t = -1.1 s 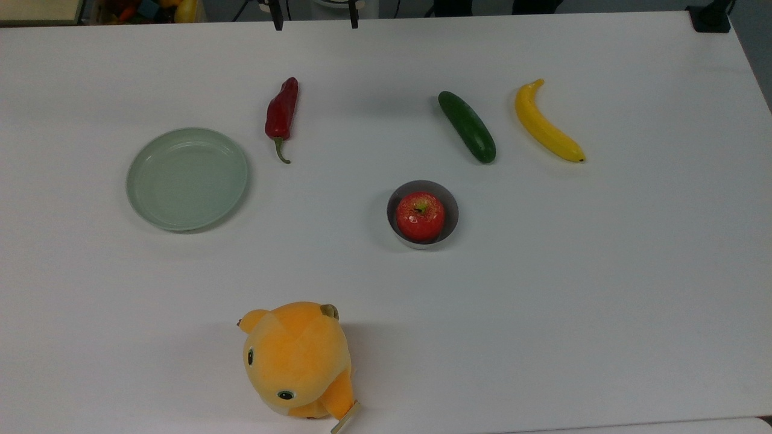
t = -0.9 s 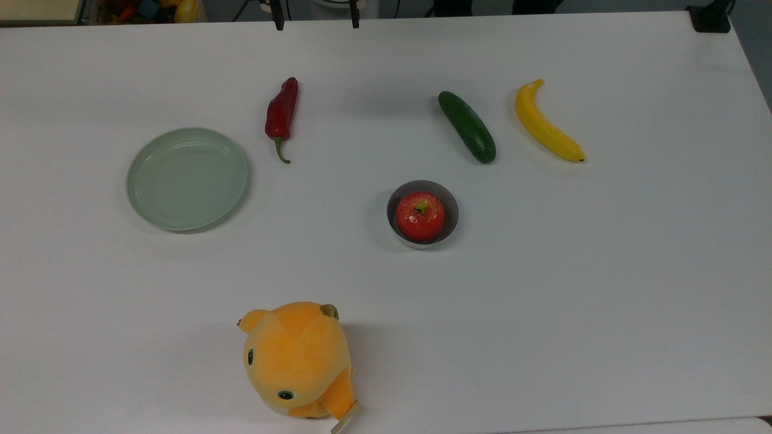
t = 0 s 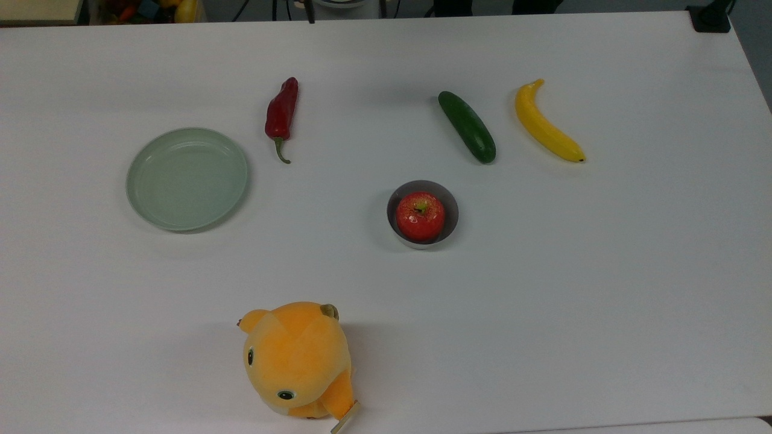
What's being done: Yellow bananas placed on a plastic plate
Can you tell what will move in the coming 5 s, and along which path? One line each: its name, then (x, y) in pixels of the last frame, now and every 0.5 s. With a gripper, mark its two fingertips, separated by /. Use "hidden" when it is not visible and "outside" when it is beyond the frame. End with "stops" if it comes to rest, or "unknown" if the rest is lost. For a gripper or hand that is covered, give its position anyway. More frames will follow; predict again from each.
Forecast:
yellow banana: (544, 127) (544, 127) (544, 127) (544, 127) (544, 127) (543, 127) (542, 128) (536, 128) (503, 110) (419, 64) (282, 62)
gripper: (315, 18)/(381, 13) (396, 42)/(452, 29) (473, 57)/(521, 37) (504, 101)/(551, 84) (513, 110)/(558, 96) (504, 115)/(544, 104) (514, 117)/(529, 113) (515, 119)/(531, 115) (481, 90)/(501, 89) (388, 36)/(412, 35) (253, 42)/(276, 40)

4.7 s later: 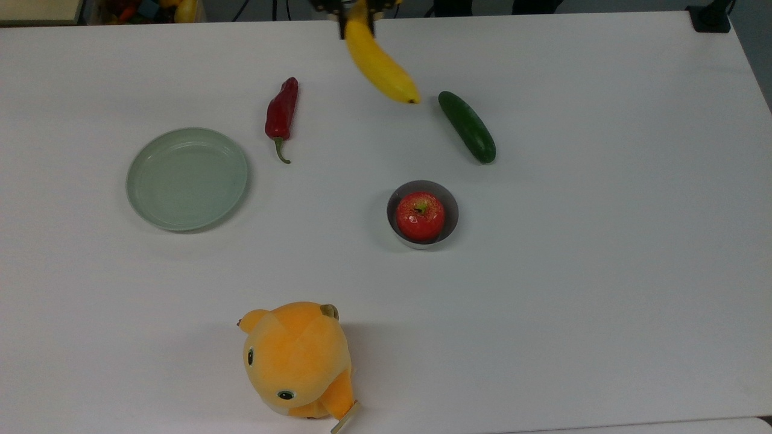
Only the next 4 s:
yellow banana: (375, 58) (233, 64) (189, 134) (182, 174) (182, 185) stops
gripper: (343, 34)/(367, 33) (208, 48)/(231, 44) (164, 113)/(185, 113) (161, 166)/(180, 167) (163, 166)/(187, 168) (133, 153)/(187, 158) (113, 74)/(170, 82) outside outside

